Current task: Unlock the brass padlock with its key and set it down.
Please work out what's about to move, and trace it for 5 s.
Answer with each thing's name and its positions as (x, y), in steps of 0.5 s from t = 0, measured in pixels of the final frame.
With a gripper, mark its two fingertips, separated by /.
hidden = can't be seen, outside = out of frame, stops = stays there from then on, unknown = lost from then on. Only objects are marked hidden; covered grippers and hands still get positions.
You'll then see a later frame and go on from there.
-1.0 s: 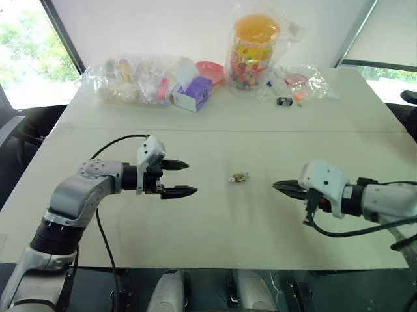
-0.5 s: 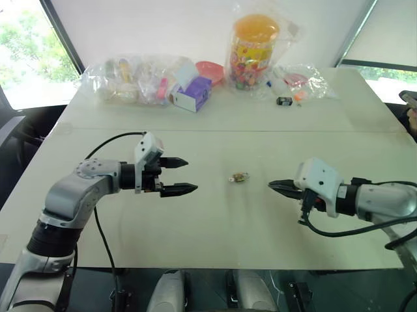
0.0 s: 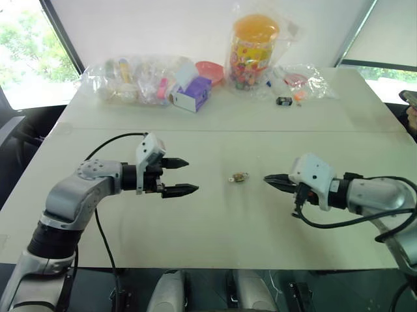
brass padlock: (241, 177) (241, 177) (240, 176) (240, 177) (247, 185) (248, 185) (247, 177) (230, 167) (230, 168) (231, 166) (235, 165)
small silver key: (232, 179) (232, 179) (231, 178) (231, 178) (237, 185) (238, 185) (237, 177) (218, 167) (219, 168) (220, 166) (222, 165)
left gripper: (189, 164)/(199, 187) (195, 166)/(206, 190) (193, 167)/(205, 191) (192, 167)/(204, 192) (197, 164)/(208, 189) (199, 165)/(210, 189) (203, 162)/(214, 187) (212, 154)/(223, 171) (217, 161)/(222, 169) (220, 165)/(222, 167) (223, 163)/(224, 165)
right gripper: (265, 177)/(263, 179) (247, 160)/(242, 186) (240, 166)/(237, 183) (234, 171)/(233, 181) (240, 179)/(240, 189) (243, 176)/(242, 192) (242, 173)/(241, 182) (224, 160)/(225, 172) (224, 161)/(225, 173) (225, 159)/(227, 171) (228, 158)/(227, 170)

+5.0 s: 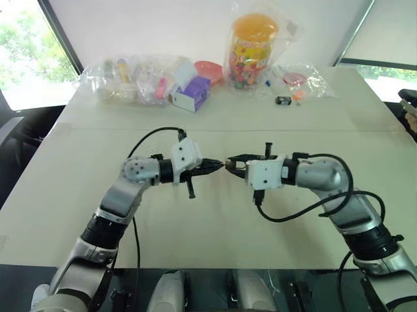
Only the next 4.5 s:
brass padlock: (235, 165) (231, 169) (230, 170) (230, 170) (230, 170) (229, 170) (228, 170) (226, 168) (226, 168) (235, 179)
small silver key: (222, 165) (219, 170) (216, 172) hidden hidden hidden hidden hidden hidden hidden
left gripper: (223, 163)/(224, 165) (216, 164)/(220, 169) (211, 159)/(221, 169) (222, 162)/(229, 170) (229, 166)/(232, 170) (227, 166)/(231, 170) (225, 166)/(230, 171) (224, 162)/(229, 167) (223, 162)/(228, 167) (233, 174)/(237, 177)
right gripper: (228, 158)/(227, 170) (225, 163)/(224, 174) (222, 164)/(222, 175) (223, 164)/(224, 175) (225, 163)/(226, 173) (226, 161)/(227, 169) (228, 160)/(228, 165) (230, 167)/(229, 170) (242, 170)/(241, 173) (256, 185)/(255, 188)

